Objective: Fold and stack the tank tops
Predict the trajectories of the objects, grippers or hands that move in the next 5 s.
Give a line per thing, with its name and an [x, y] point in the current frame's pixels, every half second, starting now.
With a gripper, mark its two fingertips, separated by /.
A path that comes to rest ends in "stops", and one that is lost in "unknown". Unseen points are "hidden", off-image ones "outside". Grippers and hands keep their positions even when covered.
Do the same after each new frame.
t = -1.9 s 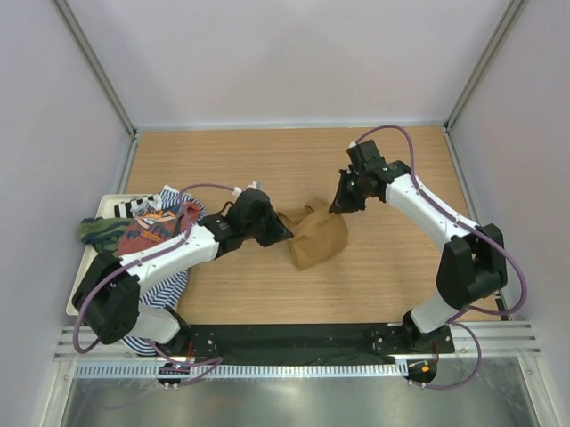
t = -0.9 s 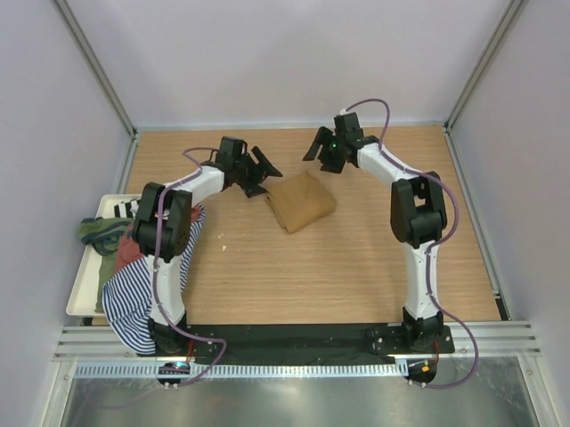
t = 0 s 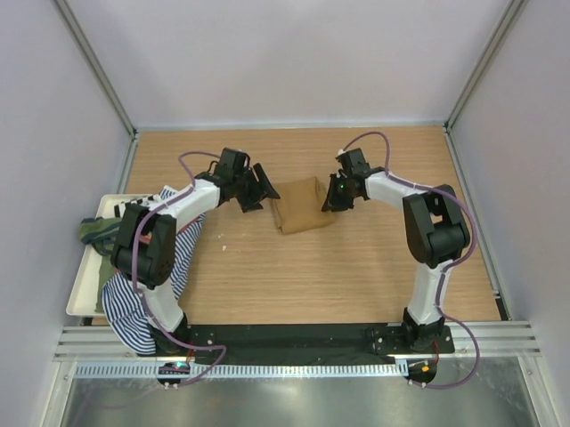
tan tank top: [301, 206] [344, 208] [414, 202] stops
red printed tank top: [155, 231] [155, 231] [155, 231] [155, 231] [155, 231] [155, 231] [155, 231] [152, 225] [128, 172] [126, 164] [146, 198]
blue and white striped tank top: [152, 270] [152, 270] [152, 270] [152, 270] [152, 270] [152, 270] [152, 270] [150, 259] [128, 178] [130, 161] [154, 206]
robot's left gripper: [263, 207]/[278, 197] [255, 202]/[271, 192] [205, 200]/[225, 188] [185, 209]/[202, 202] [163, 186]/[163, 186] [76, 82]/[76, 81] [167, 207]/[197, 189] [186, 212]/[194, 208] [110, 156]/[111, 155] [95, 161]/[96, 161] [109, 180]/[110, 179]
robot's right gripper: [324, 210]/[325, 210] [374, 213]/[374, 213] [425, 204]/[443, 229] [406, 201]/[427, 223] [402, 200]/[424, 221] [396, 198]/[418, 219] [391, 200]/[414, 220] [389, 200]/[412, 219] [387, 200]/[409, 219] [374, 200]/[395, 217] [354, 204]/[376, 216]

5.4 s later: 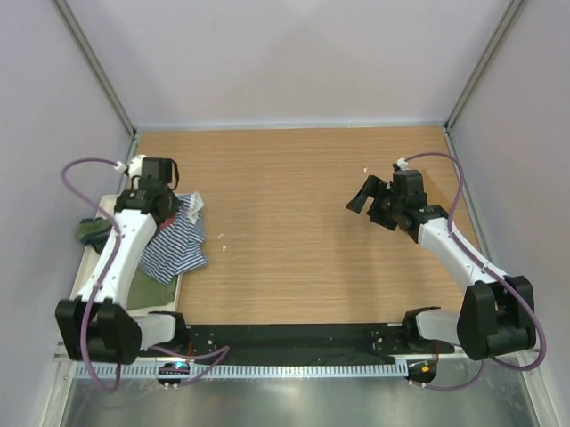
red printed tank top: [160, 222] [161, 225] [167, 223] [162, 220] [158, 208] [174, 183] [280, 199] [329, 207] stops
robot's left gripper: [168, 209]/[168, 208] [181, 217]/[206, 204] [145, 234]/[165, 212] [162, 228]/[163, 228] [86, 144]/[86, 143] [143, 93]/[143, 93] [292, 139]/[311, 127] [210, 230]/[240, 216] [191, 246]/[209, 242] [132, 227]/[141, 210] [171, 222]/[195, 200]
robot's right gripper: [348, 206]/[370, 218] [347, 207]/[369, 219] [344, 208]/[366, 219] [344, 208]/[366, 219] [344, 208]/[366, 219] [345, 208]/[367, 218] [349, 203]/[372, 214] [352, 199]/[374, 212] [351, 201]/[374, 214] [350, 205]/[373, 217] [328, 229]/[351, 234]

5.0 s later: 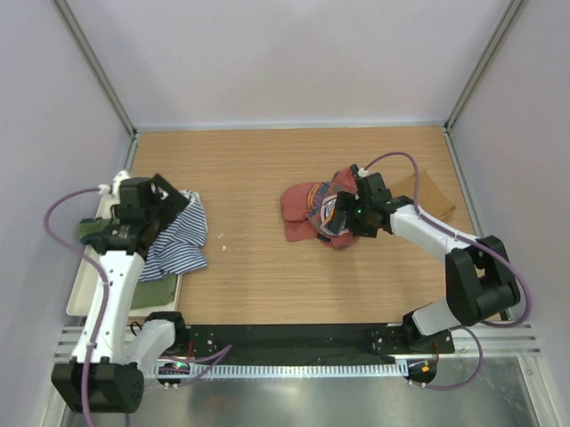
red printed tank top: [329, 208] [318, 222] [308, 235] [301, 244] [296, 221] [320, 228] [342, 239] [329, 230] [304, 190] [316, 217] [324, 242]
robot's left gripper: [164, 223]/[186, 198] [209, 220]/[237, 206] [228, 223]/[256, 214] [241, 229]/[268, 222] [237, 220]/[264, 214] [227, 211]/[254, 203] [272, 212]/[299, 209] [294, 232]/[295, 232] [257, 188]/[258, 188] [229, 272]/[258, 271] [230, 245]/[261, 241]
robot's right gripper: [330, 227]/[354, 233] [286, 252]/[303, 245] [339, 226]/[358, 227] [342, 225]/[351, 227] [312, 177]/[312, 177] [381, 207]/[381, 207] [386, 218]/[386, 218] [385, 217]/[386, 217] [385, 165]/[386, 165] [387, 236]/[404, 248] [339, 234]/[353, 235]

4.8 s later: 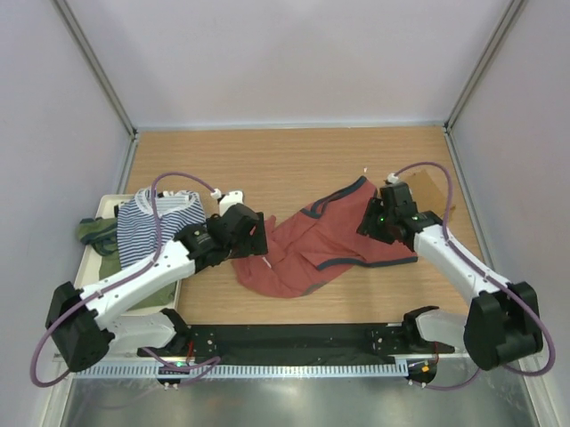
red printed tank top: [324, 242] [324, 242] [323, 241] [322, 240] [321, 240] [299, 222] [259, 186] [275, 218] [300, 228] [301, 222] [301, 221]
robot's left gripper: [231, 247]/[263, 244] [230, 254]/[257, 248] [233, 252]/[258, 246] [244, 247]/[269, 244] [252, 242]/[258, 242] [213, 175]/[214, 175] [164, 169]/[165, 169] [168, 178]/[169, 177] [208, 186]/[231, 167] [202, 189]/[230, 172] [209, 253]/[237, 241]
robot's right gripper: [357, 231]/[370, 235] [316, 255]/[330, 251] [320, 264]/[323, 263] [333, 249]/[334, 249] [338, 261]/[339, 260] [366, 204]/[367, 204] [371, 151]/[372, 151] [386, 157]/[387, 157] [348, 123]/[364, 129] [367, 175]/[387, 183] [374, 243]/[393, 253]

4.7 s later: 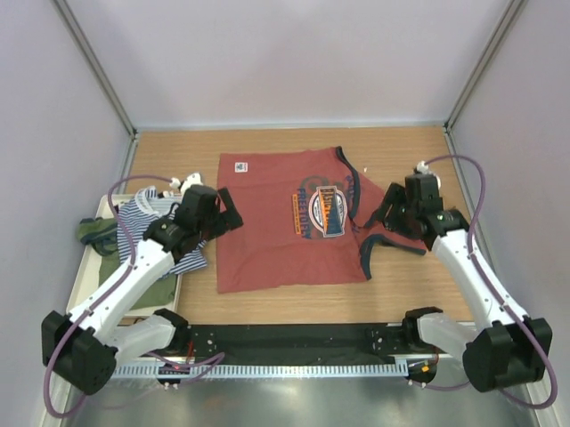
tan tank top: [414, 202] [415, 202] [419, 201] [427, 200] [431, 199] [431, 199] [431, 199] [431, 199] [435, 196] [440, 192] [440, 192]
robot's left gripper: [211, 230]/[240, 217] [211, 258]/[240, 245] [215, 256]/[242, 243] [206, 248]/[231, 231] [206, 247]/[229, 233] [216, 246]/[236, 236] [220, 243]/[236, 237] [213, 238]/[213, 238] [208, 241]/[208, 241] stops
robot's right gripper: [375, 215]/[395, 224] [374, 234]/[392, 243] [387, 208]/[401, 219] [413, 208]/[423, 222] [414, 206]/[425, 222] [412, 206]/[422, 222] [411, 206]/[422, 221] [411, 204]/[422, 220] [413, 197]/[425, 213] [376, 193]/[391, 201] [357, 221]/[373, 224]

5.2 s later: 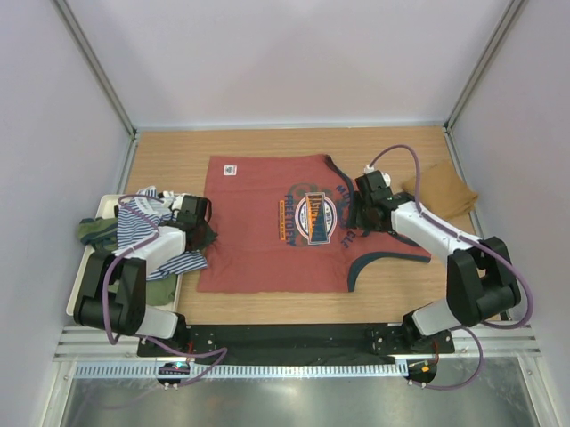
robot's left gripper: [209, 241]/[209, 241] [211, 238]/[211, 238] [211, 238]/[211, 238] [211, 238]/[211, 238] [208, 242]/[208, 242] [206, 243]/[207, 243] [205, 245]/[208, 243] [202, 242]/[218, 230] [206, 273]/[223, 257] [201, 289]/[216, 273] [202, 292]/[216, 277]
robot's right gripper: [354, 226]/[370, 228] [356, 232]/[365, 232] [364, 206]/[364, 206] [399, 176]/[409, 183] [388, 170]/[397, 177] [391, 176]/[392, 177] [391, 163]/[400, 173] [373, 161]/[388, 171] [357, 249]/[373, 255] [352, 276]/[367, 281] [348, 286]/[356, 288]

